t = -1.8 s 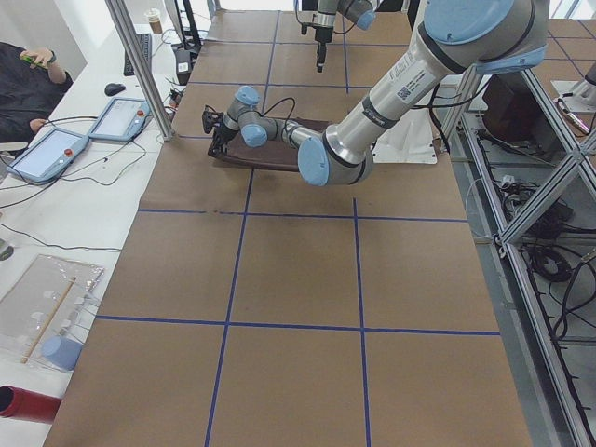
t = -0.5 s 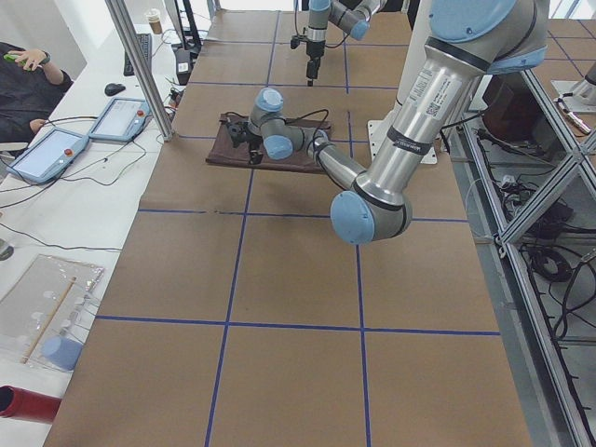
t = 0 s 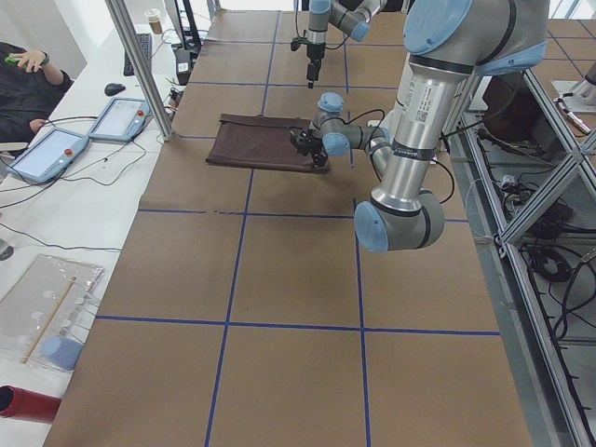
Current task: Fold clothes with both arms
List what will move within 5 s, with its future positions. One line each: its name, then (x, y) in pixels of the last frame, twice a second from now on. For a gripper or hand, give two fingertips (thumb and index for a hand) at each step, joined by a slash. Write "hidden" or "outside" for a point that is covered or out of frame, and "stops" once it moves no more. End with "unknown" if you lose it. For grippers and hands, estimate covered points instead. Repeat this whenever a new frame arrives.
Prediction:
green-handled reacher tool: (15, 60) (15, 60) (15, 60) (15, 60) (16, 60) (17, 61) (15, 53) (12, 43) (14, 38) (20, 37) (25, 35)
hand on the right: (17, 57)/(9, 56) (17, 57)/(8, 56) (18, 58)/(12, 60) (19, 59)/(16, 65) (19, 59)/(17, 66) (20, 60)/(18, 68) (18, 54)/(13, 61) (14, 47)/(8, 51) (14, 40)/(7, 43) (16, 33)/(9, 35) (19, 26)/(11, 28)
robot's left gripper: (313, 169)/(301, 154) (323, 175)/(310, 162) (328, 174)/(315, 161) (333, 173)/(320, 161) (333, 175)/(320, 163) (330, 174)/(320, 165) (325, 171)/(322, 167) (324, 166)/(324, 165) (326, 161)/(325, 161) stops
robot's right gripper: (311, 89)/(316, 82) (311, 89)/(315, 82) (311, 89)/(315, 82) (310, 89)/(315, 82) (310, 89)/(314, 81) (309, 88)/(314, 81) (309, 88)/(314, 81) (310, 90)/(316, 83) (313, 103)/(322, 96) (313, 120)/(325, 113) (315, 127)/(327, 118)

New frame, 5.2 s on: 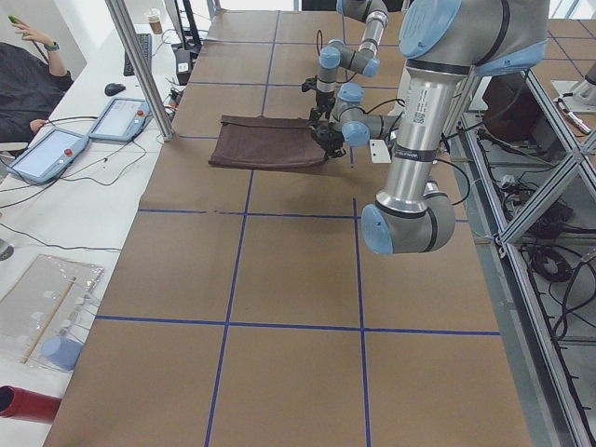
dark brown shirt: (271, 143) (271, 143) (272, 143) (272, 143) (272, 143) (272, 143) (272, 143) (272, 143) (281, 144) (292, 146) (295, 146)
hand on the right: (20, 22)/(12, 24) (19, 20)/(11, 20) (18, 17)/(11, 17) (18, 16)/(11, 15) (19, 17)/(12, 16) (20, 18)/(13, 17) (22, 18)/(15, 17) (24, 18)/(17, 17) (25, 19)/(19, 19) (26, 21)/(20, 21) (30, 21)/(24, 22)
robot's left gripper: (326, 160)/(326, 159) (327, 158)/(326, 158) (327, 158)/(326, 158) (327, 159)/(326, 158) (327, 159)/(326, 158) (327, 159)/(326, 158) (327, 159)/(326, 159) (327, 159)/(326, 158) (331, 156)/(331, 156) (352, 152)/(352, 151) (350, 142)/(350, 141)
robot's right gripper: (315, 128)/(327, 120) (316, 129)/(327, 121) (317, 130)/(329, 121) (318, 131)/(329, 122) (319, 131)/(328, 123) (319, 131)/(326, 125) (320, 130)/(323, 128) (320, 129)/(320, 128) (323, 119)/(323, 119) (333, 115)/(334, 115) (330, 114)/(331, 114)

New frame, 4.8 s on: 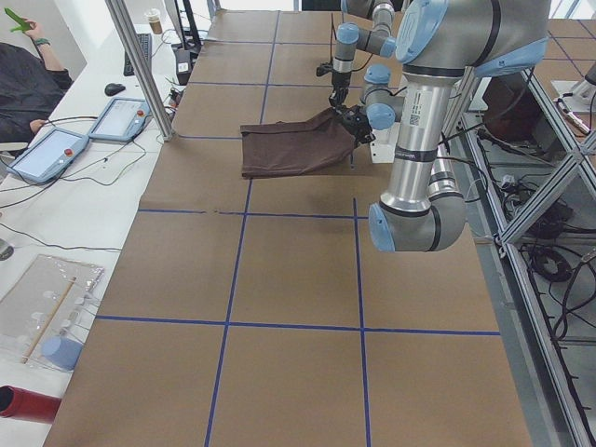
dark brown shirt: (299, 146) (289, 145) (279, 146) (269, 147) stops
green-handled reacher tool: (25, 28) (33, 27) (37, 28) (40, 30) (43, 28) (42, 29) (42, 30) (40, 31) stops
hand on the right: (27, 22)/(21, 22) (35, 19)/(29, 21) (39, 19)/(32, 22) (42, 20)/(35, 23) (43, 18)/(36, 21) (43, 18)/(36, 21) (44, 18)/(36, 21) (40, 19)/(33, 21) (36, 18)/(30, 20) (33, 16)/(27, 17) (31, 14)/(24, 14)
robot's left gripper: (356, 146)/(356, 146) (331, 135)/(331, 134) (291, 139)/(290, 139) (252, 156)/(251, 155) (232, 169)/(226, 154) (235, 173)/(230, 152) (237, 177)/(233, 157) (239, 180)/(236, 159) stops
robot's right gripper: (335, 115)/(336, 115) (314, 110)/(315, 110) (279, 117)/(280, 116) (245, 120)/(246, 119) (233, 116)/(243, 112) (231, 109)/(246, 104) (260, 121)/(269, 112) (282, 138)/(283, 124) (288, 140)/(282, 125) (293, 145)/(285, 130) (295, 145)/(289, 134)

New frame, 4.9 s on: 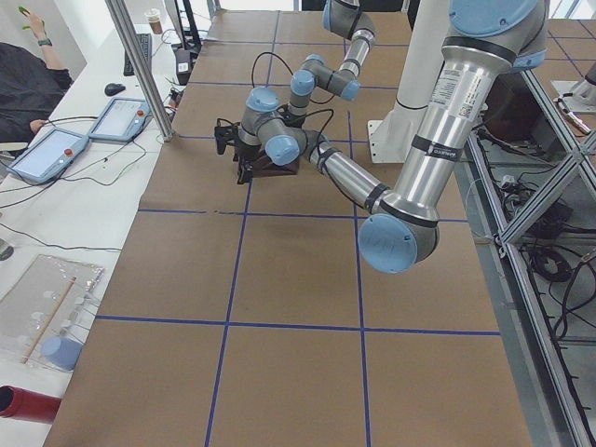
dark brown shirt: (268, 149) (266, 149) (265, 148) (253, 147) (248, 147) stops
hand on the right: (31, 14)/(24, 14) (29, 14)/(22, 14) (27, 15)/(20, 15) (27, 15)/(20, 15) (30, 14)/(23, 15) (34, 13)/(27, 14) (37, 14)/(31, 15) (40, 14)/(34, 16) stops
robot's right gripper: (295, 145)/(288, 133) (293, 142)/(291, 138) (287, 135)/(287, 135) (270, 123)/(270, 123) (264, 120)/(264, 119) (264, 123)/(260, 114) (269, 127)/(262, 112) (269, 127)/(267, 122) (267, 126)/(266, 122) stops

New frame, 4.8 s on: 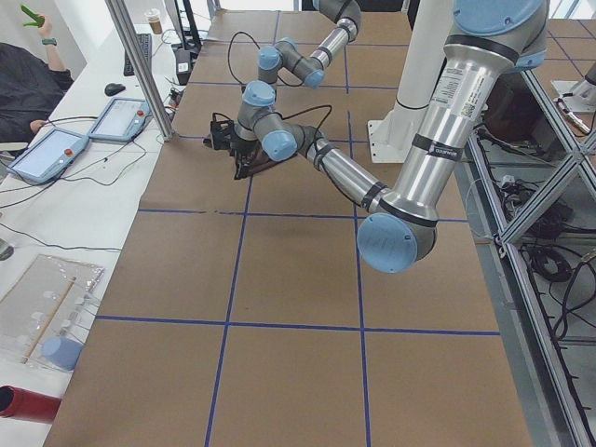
robot's right gripper: (266, 123)/(266, 123) (257, 119)/(257, 119) (244, 121)/(244, 120) (257, 124)/(255, 117) (269, 129)/(266, 118) (272, 131)/(270, 124) (268, 128)/(266, 123) (266, 128)/(265, 122) (267, 127)/(267, 127) (261, 124)/(261, 124) (235, 126)/(235, 126)

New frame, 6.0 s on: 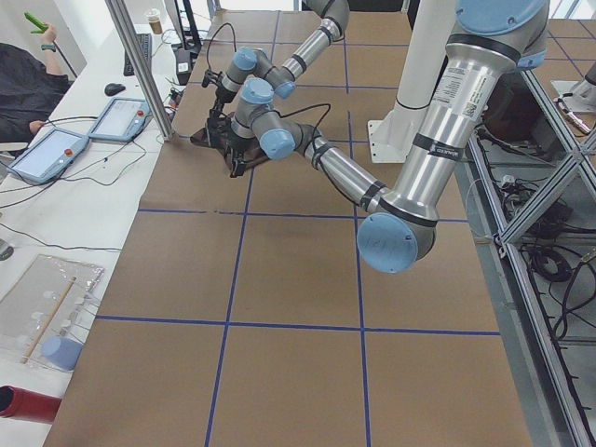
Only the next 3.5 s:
robot's left gripper: (232, 176)/(229, 154) (232, 162)/(228, 140) (232, 160)/(232, 138) (211, 210)/(224, 190) (207, 276)/(228, 252) (220, 320)/(237, 291) (229, 337)/(243, 305) (234, 333)/(247, 301)
robot's right gripper: (210, 123)/(213, 113) (214, 96)/(216, 84) (228, 38)/(228, 28) (257, 1)/outside (283, 3)/outside (295, 7)/(295, 0) stops

